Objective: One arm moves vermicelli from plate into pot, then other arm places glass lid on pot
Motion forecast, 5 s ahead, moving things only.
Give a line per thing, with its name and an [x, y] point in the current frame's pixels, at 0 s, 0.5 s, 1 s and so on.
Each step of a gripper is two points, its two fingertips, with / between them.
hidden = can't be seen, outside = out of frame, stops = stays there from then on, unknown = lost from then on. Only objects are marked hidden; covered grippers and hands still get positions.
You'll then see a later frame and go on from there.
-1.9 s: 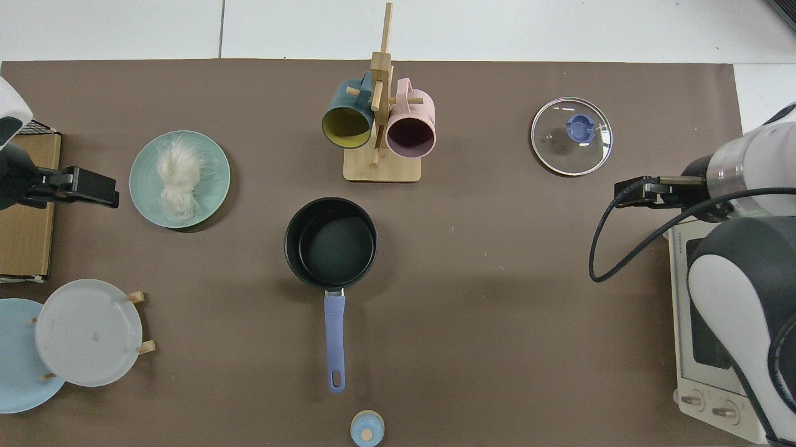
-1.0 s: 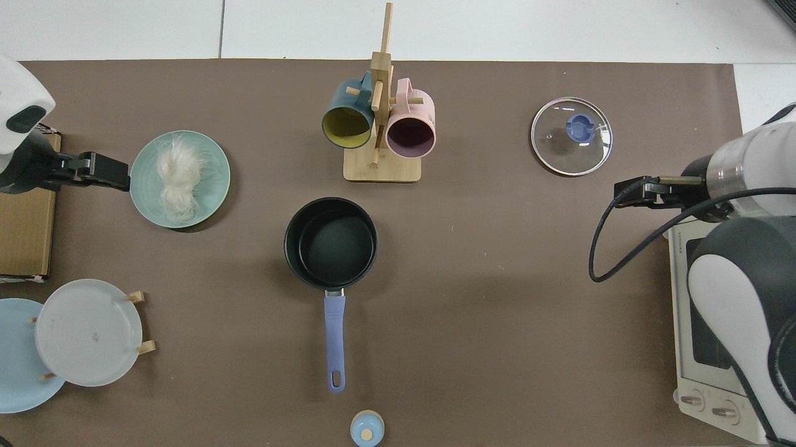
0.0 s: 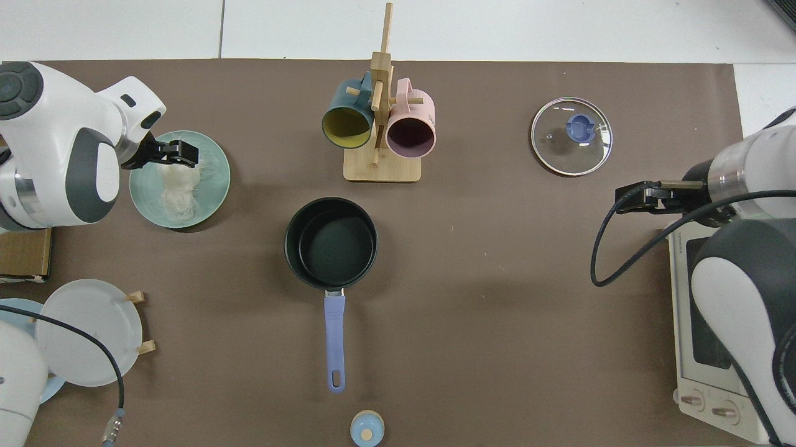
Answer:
white vermicelli bundle: [180, 178] [180, 178] [182, 178] [181, 178] [156, 160] [141, 163] [214, 181] [305, 223] [328, 246] [342, 261] [336, 257]
robot's left gripper: [191, 163]/[142, 164] [210, 182]/[166, 183] [209, 185]/[171, 183] [198, 183]/[179, 183] [173, 166]/[153, 165] [152, 172]/[128, 169] [238, 185]/[215, 185] [321, 220]/[299, 222] [337, 243]/[317, 245] [356, 262]/[337, 263] [349, 256]/[331, 259]
robot's right gripper: [685, 213]/[622, 208] [683, 213]/[620, 208] [682, 212]/[620, 208] [682, 212]/[619, 208] [687, 206]/[624, 202] [672, 149]/[613, 144] [608, 110]/[562, 107] [602, 106]/[559, 104] [603, 114]/[560, 110] [602, 129]/[559, 126] [601, 133]/[560, 129]

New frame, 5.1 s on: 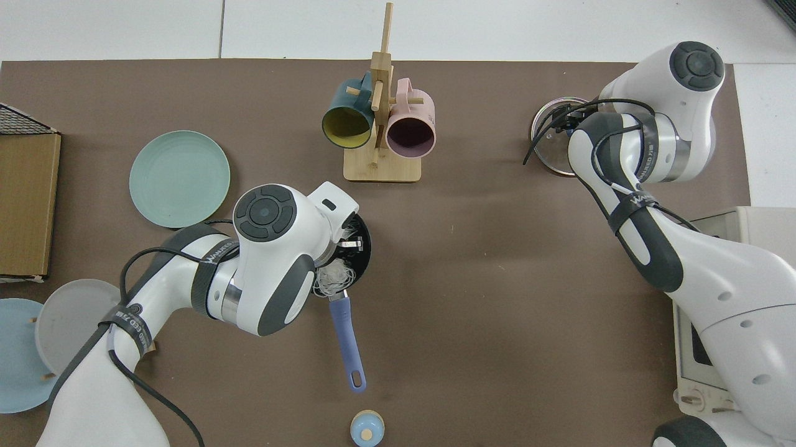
glass lid with blue knob: [571, 137] [576, 134] [600, 127] [566, 180] [442, 247] hidden [325, 246] stops
robot's left gripper: [347, 255]/[328, 258] [342, 248]/[318, 252] [316, 214]/[262, 222] [204, 200]/[146, 199] [146, 208]/[82, 205] [145, 213]/[80, 210] stops
robot's right gripper: [602, 133]/[560, 129] [597, 128]/[570, 128] [620, 115]/[589, 115] [621, 167]/[583, 166] [463, 247]/[426, 243] [367, 239]/[334, 236] [334, 238]/[303, 237] [336, 238]/[305, 238] stops

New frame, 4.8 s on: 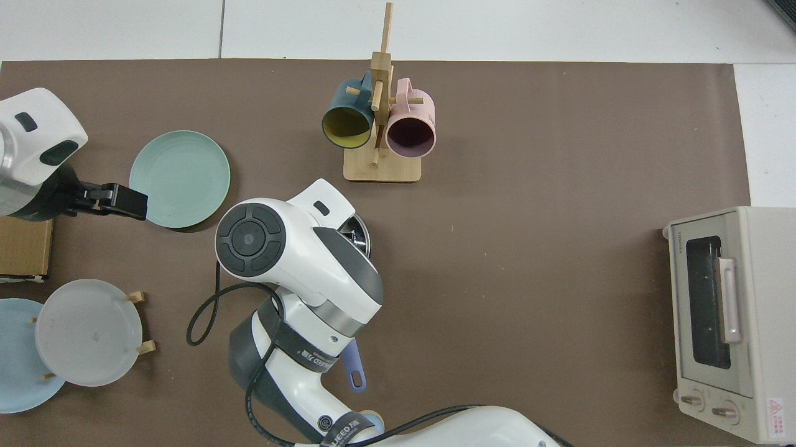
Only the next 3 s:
robot's right gripper: [336, 242]/[305, 243] [338, 244]/[307, 245] [346, 244]/[296, 244] [397, 210]/[341, 205] [623, 168]/[561, 163] [701, 179]/[639, 179] [706, 215]/[647, 214]

